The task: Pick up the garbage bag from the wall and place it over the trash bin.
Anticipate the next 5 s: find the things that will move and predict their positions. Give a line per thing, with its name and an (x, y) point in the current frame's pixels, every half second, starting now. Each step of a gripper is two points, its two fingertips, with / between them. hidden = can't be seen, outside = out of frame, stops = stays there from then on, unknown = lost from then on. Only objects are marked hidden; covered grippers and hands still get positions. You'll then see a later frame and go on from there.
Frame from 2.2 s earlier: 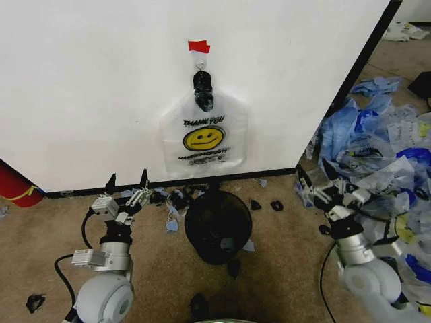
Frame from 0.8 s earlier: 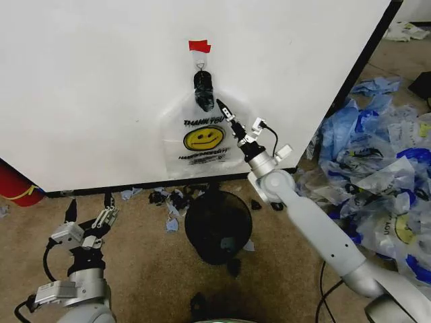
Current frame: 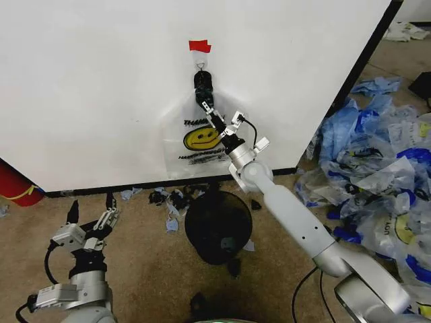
translucent smiley-face plastic bag with blue handles: (205, 135) (205, 135) (205, 135) (206, 135) (206, 136) (206, 141) (207, 144) (212, 144) (217, 145) stops
robot's left gripper: (76, 201)/(108, 190) (85, 203)/(116, 192) (84, 201)/(115, 190) (87, 202)/(117, 191) (93, 203)/(124, 192) (97, 202)/(128, 192) (97, 201)/(128, 192) (101, 202)/(131, 193) stops
robot's right gripper: (205, 102)/(200, 93) (204, 98)/(202, 94) (209, 98)/(209, 98) (212, 110)/(212, 110) (218, 141)/(218, 141) (230, 169)/(230, 169) (232, 185)/(232, 185) (236, 207)/(236, 207) (240, 212)/(240, 212) (239, 217)/(239, 218) (240, 221)/(240, 221)

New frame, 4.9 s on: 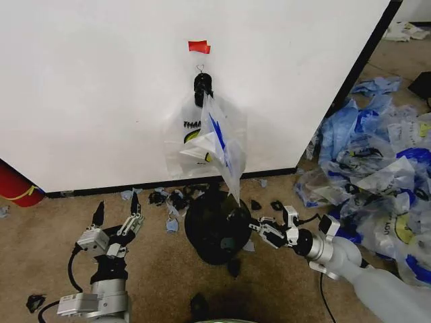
translucent smiley-face plastic bag with blue handles: (217, 146) (218, 143) (218, 147) (206, 137) stops
robot's left gripper: (103, 202)/(133, 193) (115, 196)/(146, 191) (122, 198)/(151, 194) (124, 200)/(153, 196) (124, 202)/(154, 197) (130, 203)/(159, 199) (132, 202)/(161, 199) (132, 203)/(161, 199) (122, 204)/(151, 199) (116, 207)/(146, 200) (120, 209)/(149, 203)
robot's right gripper: (240, 219)/(240, 219) (243, 208)/(243, 208) (238, 223)/(238, 223) (241, 220)/(241, 220) (255, 199)/(255, 199) (309, 181)/(305, 182) (325, 181)/(307, 184) (327, 178)/(303, 184) (251, 162)/(247, 164) (226, 161)/(216, 159) (222, 167)/(213, 162)

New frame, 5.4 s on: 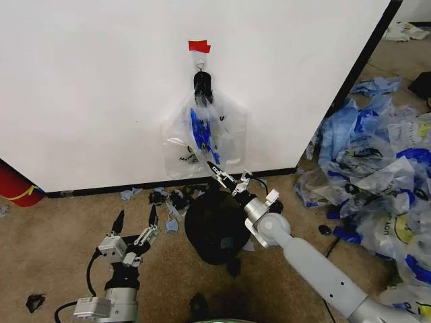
translucent smiley-face plastic bag with blue handles: (205, 137) (206, 137) (207, 137) (219, 142) (219, 145) (219, 144) (219, 142) (211, 140) (209, 140) (214, 142) (215, 142)
robot's left gripper: (124, 211)/(153, 206) (127, 213)/(155, 207) (129, 213)/(157, 208) (136, 216)/(164, 211) (138, 218)/(166, 214) (139, 218)/(167, 214) (143, 218)/(171, 214) (144, 201)/(173, 201) (157, 167)/(185, 172) (175, 138)/(202, 148) (192, 133)/(217, 146)
robot's right gripper: (216, 165)/(211, 161) (209, 165)/(208, 165) (213, 162)/(213, 162) (230, 168)/(230, 168) (227, 179)/(227, 179) (224, 191)/(224, 191) (229, 186)/(229, 186) (230, 163)/(230, 163) (222, 159)/(222, 159) (226, 170)/(226, 170) (227, 168)/(227, 168)

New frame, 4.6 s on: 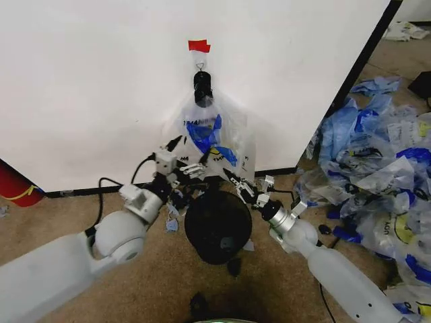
translucent smiley-face plastic bag with blue handles: (215, 142) (215, 142) (216, 142) (217, 142) (218, 142) (216, 142) (214, 142) (212, 142) (210, 142) (209, 142) (206, 144)
robot's left gripper: (183, 138)/(210, 149) (194, 132)/(219, 145) (198, 134)/(222, 149) (194, 131)/(215, 147) (187, 130)/(207, 144) (193, 132)/(206, 141) (196, 139)/(196, 140) (191, 132)/(191, 132) (182, 123)/(182, 123) (180, 123)/(180, 123) (175, 120)/(175, 120)
robot's right gripper: (227, 170)/(227, 170) (227, 168)/(227, 168) (227, 166)/(227, 166) (229, 167)/(229, 167) (227, 168)/(227, 168) (224, 170)/(224, 170) (223, 169)/(223, 169) (226, 168)/(226, 168) (225, 167)/(225, 167) (235, 166)/(231, 170) (264, 142)/(252, 154)

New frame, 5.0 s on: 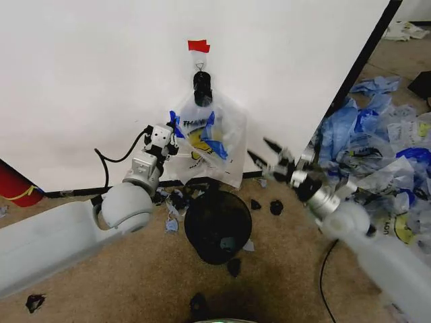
translucent smiley-face plastic bag with blue handles: (206, 144) (205, 144) (205, 144) (204, 144) (204, 144) (204, 144) (204, 143) (206, 143) (210, 141) (217, 139) (220, 137)
robot's left gripper: (175, 120)/(175, 120) (175, 126)/(175, 126) (174, 132)/(174, 132) (177, 130)/(177, 130) (178, 131)/(178, 131) (180, 131)/(180, 131) (183, 130)/(183, 130) stops
robot's right gripper: (264, 142)/(252, 154) (229, 116)/(213, 126) (219, 130)/(202, 139) (224, 141)/(209, 148) (223, 143)/(210, 148) (222, 146)/(213, 150) (221, 150)/(218, 151) (220, 147)/(220, 147) (240, 125)/(240, 125) (269, 110)/(269, 110) (271, 123)/(271, 123)

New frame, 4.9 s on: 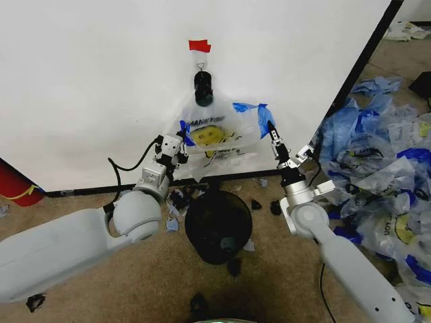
translucent smiley-face plastic bag with blue handles: (220, 137) (220, 137) (218, 139) (214, 140) stops
robot's left gripper: (185, 129)/(185, 129) (184, 128)/(184, 128) (184, 129)/(184, 129) (185, 130)/(185, 130) (186, 132)/(186, 132) (187, 133)/(187, 133) (191, 135)/(191, 135) (196, 134)/(196, 134) (197, 134)/(197, 134) (195, 136)/(195, 136) (195, 139)/(195, 139)
robot's right gripper: (271, 122)/(271, 122) (277, 125)/(277, 125) (275, 131)/(274, 129) (268, 132)/(257, 148) (259, 121)/(245, 146) (242, 122)/(232, 148) (240, 143)/(234, 158) (237, 148)/(232, 160) (231, 144)/(226, 153) (230, 144)/(230, 145) (237, 141)/(237, 141)

